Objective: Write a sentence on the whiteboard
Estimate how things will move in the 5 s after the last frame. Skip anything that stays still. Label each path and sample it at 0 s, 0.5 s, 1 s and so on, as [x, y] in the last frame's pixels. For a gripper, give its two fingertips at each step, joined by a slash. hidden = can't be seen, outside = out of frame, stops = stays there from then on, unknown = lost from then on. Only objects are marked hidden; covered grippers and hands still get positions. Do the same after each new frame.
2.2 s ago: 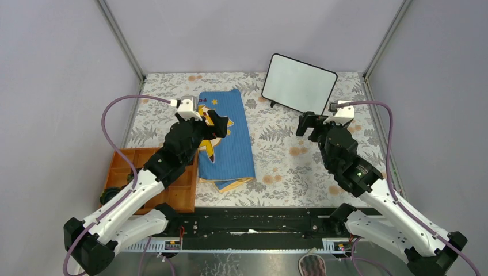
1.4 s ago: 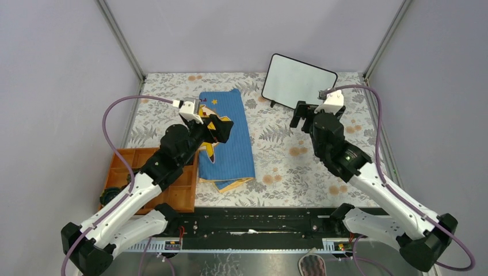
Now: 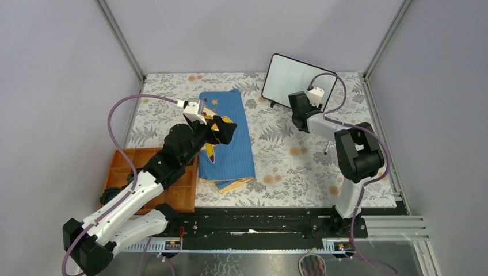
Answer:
black-framed whiteboard: [299, 84] [299, 84] [299, 84] [300, 85] [301, 90] [303, 97] [292, 115] [287, 121] stops
robot's left gripper: [217, 121]/[236, 124] [217, 121]/[237, 124] [217, 121]/[237, 124] [217, 121]/[237, 124] [217, 121]/[237, 124] [219, 122]/[239, 125] [223, 125]/[242, 128] [225, 126]/[244, 130] stops
robot's right gripper: [302, 113]/[312, 117] [304, 113]/[311, 116] [303, 114]/[309, 115] [305, 116]/[308, 117] [307, 119]/[309, 120] [308, 131]/[311, 131] [301, 149]/[303, 149] stops

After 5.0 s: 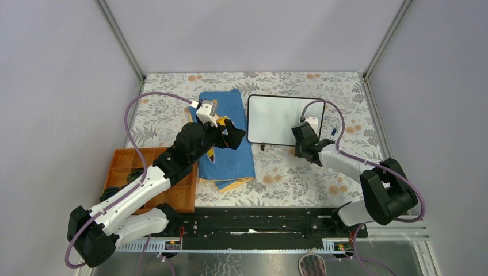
robot's right gripper: [299, 151]/[305, 151] [302, 158]/[302, 158] [304, 153]/[304, 153] [305, 152]/[305, 152] [303, 157]/[303, 157] [302, 151]/[302, 151] [304, 154]/[304, 154] [306, 122]/[326, 130] [340, 132]/[349, 142] [335, 136]/[343, 145] [330, 139]/[337, 147]

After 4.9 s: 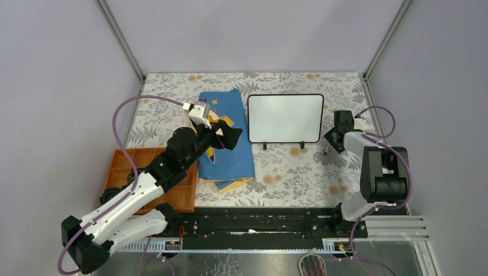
white marker pen: [330, 142] [331, 143] [332, 144] [331, 158] [314, 173] [302, 175] [293, 174] stops
robot's right gripper: [330, 139]/[337, 147] [331, 139]/[336, 145] [333, 142]/[336, 145] [333, 159]/[334, 160] [314, 173]/[316, 174] [300, 171]/[302, 172] [293, 172]/[294, 172] [290, 174]/[296, 173] [284, 167]/[299, 166] [286, 154]/[301, 153] [288, 171]/[297, 169]

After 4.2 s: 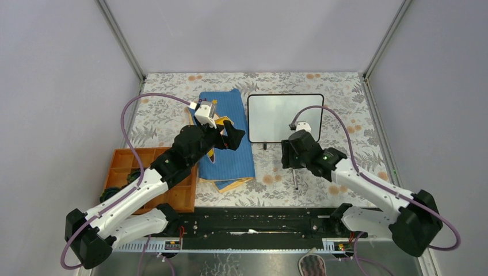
white marker pen: [294, 175] [294, 175] [294, 175] [294, 175] [293, 175] [292, 175] [292, 175] [290, 174] [286, 166] [275, 152] [267, 144]
blue marker cap: hidden hidden hidden hidden hidden hidden hidden hidden [282, 150] [272, 138] [264, 129]
robot's left gripper: [226, 127]/[245, 131] [224, 126]/[244, 130] [224, 126]/[244, 130] [225, 127]/[245, 131] [225, 127]/[245, 131] [225, 127]/[244, 131] [225, 127]/[244, 131] [224, 127]/[244, 131] [223, 126]/[243, 130] [243, 119]/[256, 130] [257, 122]/[267, 132]
robot's right gripper: [283, 161]/[296, 159] [284, 162]/[297, 160] [289, 172]/[298, 171] [290, 175]/[296, 175] [290, 174]/[295, 174] [290, 172]/[294, 172] [288, 171]/[295, 171] [290, 171]/[291, 171] [288, 167]/[288, 167] [274, 147]/[274, 147] [266, 140]/[266, 140]

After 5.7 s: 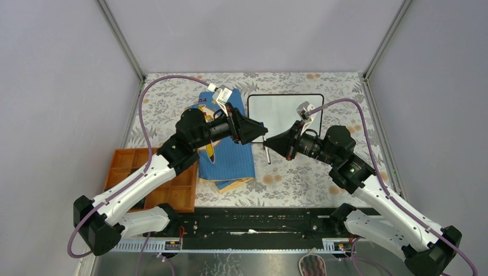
white marker pen: [265, 143] [265, 143] [265, 143] [260, 144] [258, 146] [259, 146] [260, 147] [264, 148] [281, 149] [298, 150] [309, 151]
robot's left gripper: [263, 125]/[268, 129] [266, 127]/[268, 129] [268, 128]/[268, 128] [262, 129]/[262, 129] [260, 131]/[260, 131] [260, 131]/[260, 131] [259, 129]/[259, 129] [261, 129]/[261, 129] [252, 109]/[252, 109] [264, 145]/[264, 145] [275, 168]/[275, 168]
robot's right gripper: [265, 141]/[265, 141] [265, 141]/[265, 141] [264, 142]/[266, 140] [258, 147]/[263, 137] [255, 144]/[255, 136] [253, 144]/[253, 139] [255, 144]/[255, 144] [258, 145]/[258, 145] [264, 153]/[264, 153] [303, 140]/[303, 140] [310, 145]/[310, 145]

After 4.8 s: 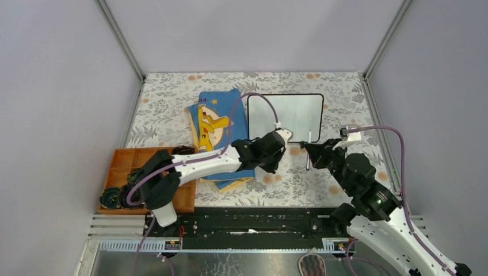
white marker pen: [308, 150] [311, 152] [312, 152] [312, 152] [312, 152] [313, 152] [314, 151] [295, 149] [272, 146] [262, 148] [259, 151]
robot's left gripper: [275, 166]/[275, 166] [273, 172]/[273, 172] [273, 172]/[273, 172] [273, 172]/[273, 172] [272, 171]/[275, 173] [270, 170]/[276, 173] [268, 159]/[278, 165] [246, 129]/[266, 137] [246, 122]/[252, 137] [253, 128]/[252, 141] [253, 133]/[252, 139]
robot's right gripper: [307, 144]/[307, 144] [310, 146]/[310, 145] [310, 146]/[310, 146] [310, 146]/[310, 146] [310, 146]/[310, 146] [310, 146]/[310, 146] [312, 146]/[312, 146] [300, 142]/[300, 142] [265, 143]/[265, 143] [255, 144]/[255, 144] [251, 148]/[251, 148]

